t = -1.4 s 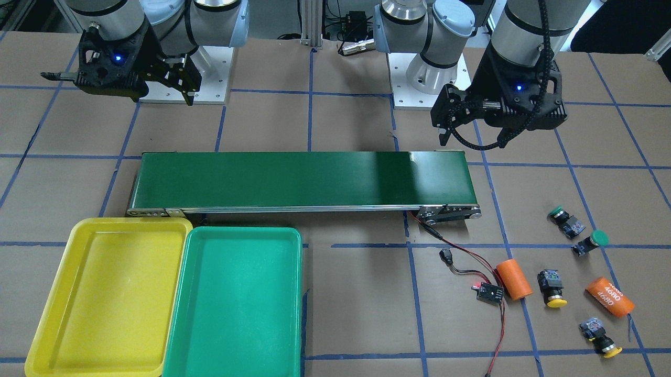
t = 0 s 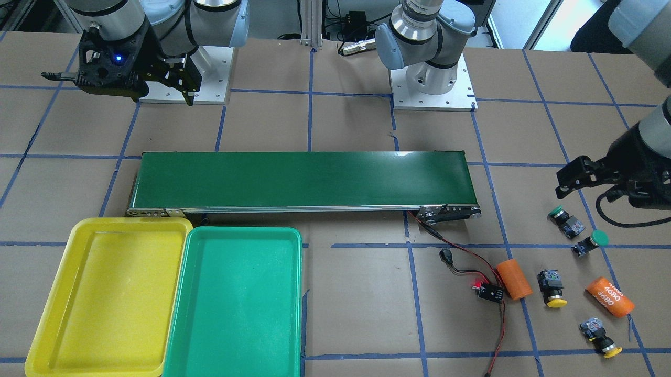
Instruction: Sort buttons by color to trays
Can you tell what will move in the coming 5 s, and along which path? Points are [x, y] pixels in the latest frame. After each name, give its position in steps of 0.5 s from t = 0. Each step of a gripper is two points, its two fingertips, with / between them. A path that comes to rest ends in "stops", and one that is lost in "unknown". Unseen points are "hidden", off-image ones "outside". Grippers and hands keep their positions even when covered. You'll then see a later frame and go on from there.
orange cylinder marked 4680: [610, 296] [610, 296] [610, 296] [610, 296] [612, 297] [613, 297] [603, 292] [557, 272] [502, 231] [454, 185] [435, 166]
robot's left gripper: [604, 199]/[558, 196] [642, 242]/[597, 238] [656, 285]/[614, 288] [637, 296]/[602, 304] [629, 292]/[597, 301] [622, 297]/[603, 302] [615, 297]/[599, 304] [563, 272]/[548, 284] [480, 211]/[469, 226] [455, 167]/[447, 183] [439, 158]/[431, 175]

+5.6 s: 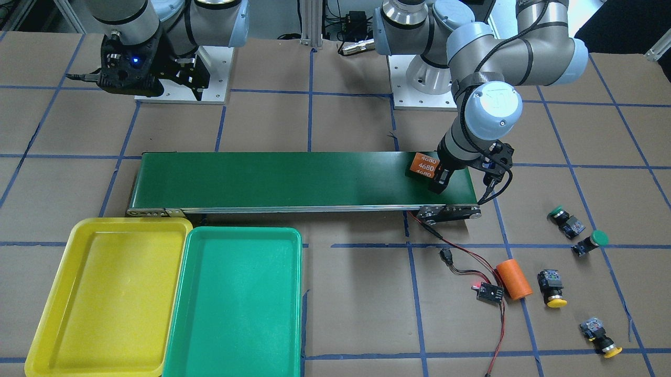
orange cylinder marked 4680: [430, 167] [418, 174] [406, 181] [401, 179] [393, 177] [386, 176] [380, 175] [372, 175] [363, 175] [356, 175] [349, 175]
plain orange cylinder: [514, 279] [514, 279] [514, 279] [514, 278] [516, 274] [508, 255] [484, 212] [456, 180] [430, 172] [421, 176] [414, 178]
robot's left gripper: [450, 158]/[435, 187] [507, 190]/[480, 215] [545, 258]/[507, 266] [535, 283]/[500, 286] [523, 282]/[503, 284] [517, 258]/[499, 266] [485, 199]/[473, 213] [451, 167]/[444, 183] [441, 163]/[432, 184] [501, 167]/[478, 192] [583, 191]/[557, 206]

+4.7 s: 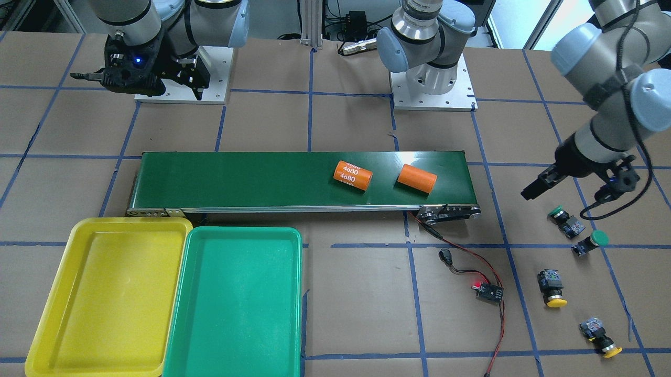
orange cylinder marked 4680: [352, 175] [345, 175] [338, 175] [331, 175] [324, 175] [317, 175] [310, 175] [302, 175] [295, 175] [287, 175] [279, 175]
plain orange cylinder: [417, 178] [410, 177] [403, 176] [396, 176] [389, 176] [382, 176] [375, 176] [367, 176] [360, 176] [353, 176] [345, 175]
green push button: [566, 221] [566, 221] [566, 221] [554, 216] [524, 204] [494, 192] [468, 184] [446, 178] [425, 173] [417, 173] [411, 174]
robot's left gripper: [550, 178]/[524, 197] [595, 204]/[568, 217] [587, 216]/[561, 228] [576, 222]/[557, 230] [568, 217]/[556, 223] [520, 195]/[507, 202] [448, 186]/[432, 186] [429, 179]/[412, 177] [434, 175]/[418, 173] [473, 181]/[435, 178] [578, 223]/[537, 219]

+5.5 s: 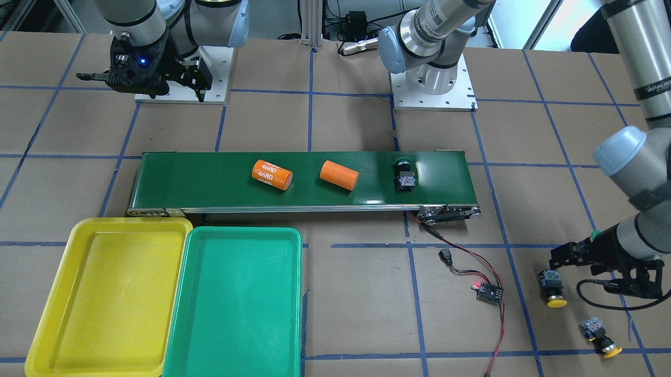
orange cylinder marked 4680: [272, 175] [264, 175] [256, 175] [249, 175] [241, 175] [233, 175] [225, 175] [217, 175] [209, 175] [201, 175] [194, 175]
plain orange cylinder: [339, 175] [331, 175] [324, 175] [317, 175] [309, 175] [302, 175] [294, 175] [286, 175] [278, 175] [270, 175] [264, 175]
green push button: [405, 175] [397, 174] [389, 174] [383, 174] [375, 174] [368, 174] [360, 175] [352, 175] [345, 175] [337, 175] [331, 175]
yellow push button: [551, 288] [550, 287] [541, 275] [513, 231] [483, 206] [452, 195] [421, 184] [406, 180] [398, 180] [390, 180] [385, 180]
robot's left gripper: [588, 272]/[550, 266] [564, 285]/[530, 279] [549, 280]/[534, 278] [529, 240]/[513, 239] [463, 188]/[447, 188] [427, 174]/[412, 174] [459, 179]/[422, 180] [564, 216]/[525, 217] [623, 257]/[586, 255] [609, 250]/[577, 249] [598, 243]/[571, 243]

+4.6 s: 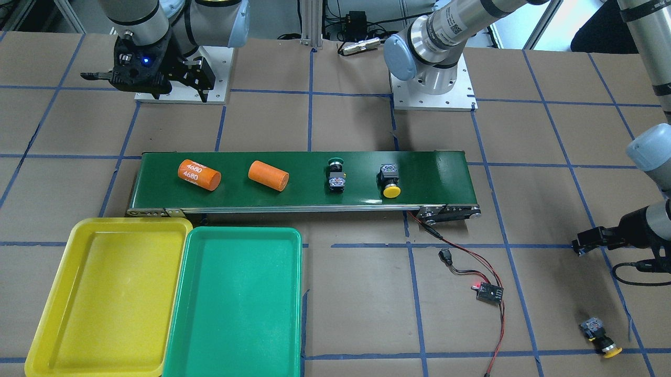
orange cylinder marked 4680: [199, 175] [193, 175] [184, 175] [174, 175] [165, 175] [157, 174] [149, 174] [135, 175] [114, 178] [102, 170] [98, 171]
plain orange cylinder: [268, 175] [263, 175] [254, 175] [244, 175] [235, 175] [227, 175] [220, 175] [212, 175] [206, 174] [196, 173] [188, 171]
green push button: [335, 175] [330, 175] [322, 175] [313, 175] [304, 175] [296, 175] [289, 175] [281, 175] [273, 175] [265, 176] [257, 176]
yellow push button: [389, 180] [383, 180] [375, 180] [366, 181] [358, 181] [350, 181] [343, 181] [336, 181] [328, 181] [319, 181] [310, 182]
green mushroom push button: [590, 243] [590, 243] [550, 219] [503, 190] [465, 169] [453, 171] [441, 174] [431, 175] [425, 174] [416, 171] [408, 171]
robot's left gripper: [605, 248]/[573, 247] [597, 243]/[574, 242] [592, 235]/[578, 235] [531, 199]/[516, 199] [465, 166]/[450, 164] [450, 169]/[435, 166] [445, 171]/[430, 168] [437, 176]/[406, 172] [435, 181]/[401, 177] [523, 220]/[481, 218] [621, 288]/[579, 289]
robot's right gripper: [203, 98]/[159, 95] [203, 99]/[159, 95] [202, 100]/[158, 97] [201, 100]/[157, 97] [202, 100]/[158, 97] [201, 102]/[156, 98] [205, 113]/[161, 110] [236, 137]/[193, 139] [256, 157]/[216, 157] [268, 168]/[230, 168] [275, 177]/[238, 178]

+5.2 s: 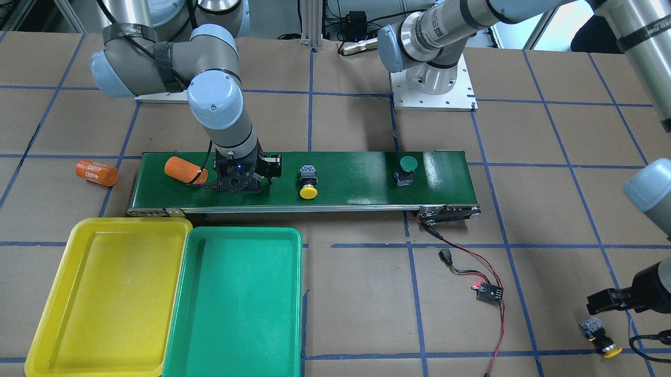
plain orange cylinder: [186, 171] [177, 171] [168, 171] [160, 171] [151, 171] [142, 172] [132, 172] [112, 189] [101, 201] stops
green push button: [254, 176] [241, 201] [228, 225] [229, 247] [236, 267] [240, 280] stops
yellow push button: [307, 182] [299, 182] [291, 182] [283, 182] [275, 182] [267, 182] [259, 182] [251, 183] [243, 186] [234, 192] [224, 198]
green mushroom push button: [406, 171] [398, 171] [389, 171] [381, 171] [374, 171] [366, 172] [359, 172] [351, 172] [344, 172] [337, 172] [330, 172]
yellow push button: [600, 337] [599, 336] [599, 335] [558, 295] [500, 238] [452, 198] [420, 186] [406, 182] [400, 182] [394, 182] [387, 182]
robot's left gripper: [630, 308]/[589, 310] [619, 336]/[581, 340] [599, 328]/[576, 329] [595, 305]/[577, 306] [521, 226]/[502, 225] [445, 187]/[427, 186] [420, 174]/[403, 174] [429, 167]/[394, 166] [461, 141]/[417, 140] [479, 133]/[430, 131] [484, 125]/[434, 122]
robot's right gripper: [272, 179]/[240, 180] [259, 185]/[242, 185] [242, 216]/[222, 215] [236, 261]/[216, 260] [246, 262]/[203, 259] [238, 217]/[191, 213] [244, 187]/[202, 184] [256, 185]/[216, 183] [260, 186]/[222, 185] [250, 187]/[232, 186] [238, 201]/[220, 199]

